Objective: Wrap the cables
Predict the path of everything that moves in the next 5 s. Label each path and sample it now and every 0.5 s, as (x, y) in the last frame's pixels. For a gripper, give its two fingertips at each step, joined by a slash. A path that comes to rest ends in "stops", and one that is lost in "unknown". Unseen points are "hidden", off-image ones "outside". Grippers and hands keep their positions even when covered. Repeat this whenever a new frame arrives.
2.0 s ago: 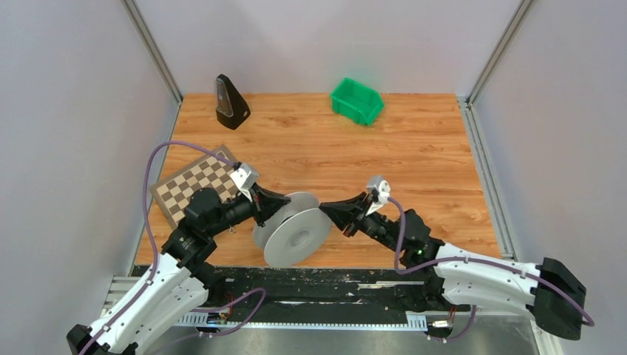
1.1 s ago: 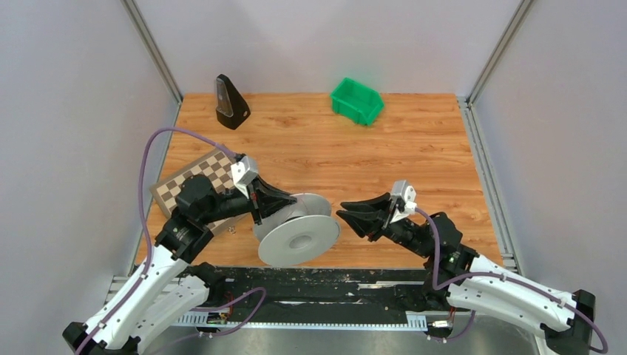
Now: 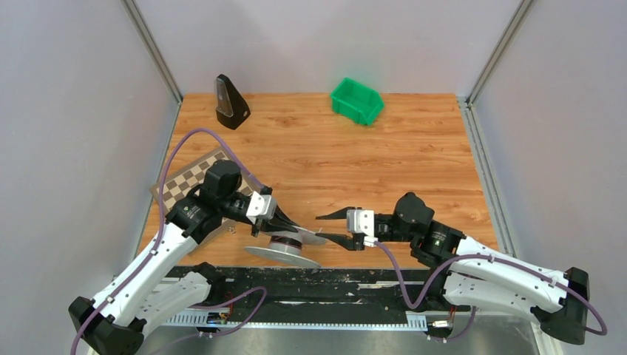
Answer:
white cable spool: (285, 246) (286, 250) (286, 252) (286, 253) (286, 253) (286, 254) (291, 246) (296, 237) (302, 231) (309, 218) (310, 200)
robot's left gripper: (299, 230)/(299, 230) (298, 236)/(298, 236) (298, 236)/(298, 236) (299, 236)/(299, 236) (299, 236)/(299, 236) (299, 236)/(299, 236) (300, 228)/(300, 228) (300, 213)/(300, 213) (300, 198)/(300, 198) (291, 182)/(291, 182) (284, 164)/(284, 164)
robot's right gripper: (315, 234)/(315, 219) (316, 234)/(316, 217) (312, 239)/(311, 226) (311, 238)/(309, 226) (310, 236)/(309, 230) (309, 237)/(308, 230) (315, 231)/(315, 230) (327, 236)/(327, 235) (326, 230)/(326, 229) (323, 219)/(323, 219) (321, 204)/(321, 204)

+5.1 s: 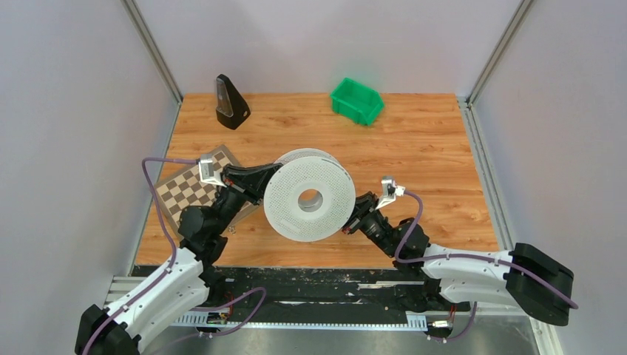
white cable spool: (310, 195) (308, 194) (304, 186) (303, 199) (302, 211) (302, 220) (306, 223) (314, 219) (327, 207) (343, 195) (353, 190)
robot's left gripper: (281, 163)/(281, 163) (276, 163)/(276, 163) (276, 155)/(276, 155) (280, 168)/(280, 168) (287, 172)/(287, 172) (291, 179)/(291, 179) (293, 183)/(293, 183) (287, 185)/(288, 186) (285, 187)/(287, 188) (279, 193)/(286, 196) (265, 195)/(275, 200)
robot's right gripper: (320, 201)/(320, 201) (326, 197)/(327, 197) (340, 200)/(345, 199) (367, 183)/(380, 180) (335, 200)/(353, 179) (327, 211)/(333, 194) (332, 211)/(332, 210) (338, 207)/(337, 206) (344, 197)/(344, 196) (355, 176)/(355, 176) (359, 166)/(359, 166)

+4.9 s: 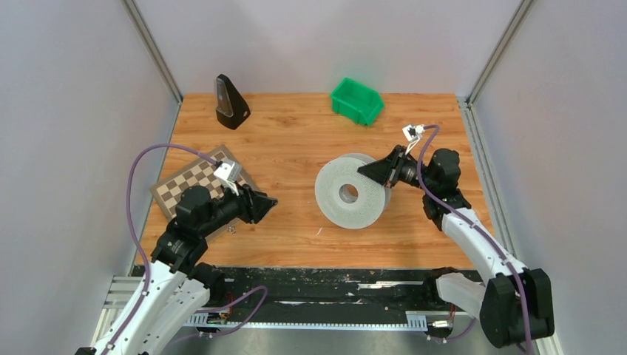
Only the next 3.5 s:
white cable spool: (353, 191) (355, 182) (350, 177) (353, 181) stops
robot's left gripper: (267, 194)/(276, 199) (258, 194)/(269, 200) (255, 192)/(267, 200) (255, 193)/(268, 200) (252, 192)/(267, 200) (246, 189)/(269, 202) (234, 185)/(260, 197) (232, 185)/(258, 196)
robot's right gripper: (359, 167)/(359, 167) (363, 157)/(363, 157) (363, 151)/(364, 152) (370, 155)/(374, 164) (386, 138)/(398, 148) (396, 159)/(422, 159) (395, 200)/(418, 204) (392, 202)/(415, 206)

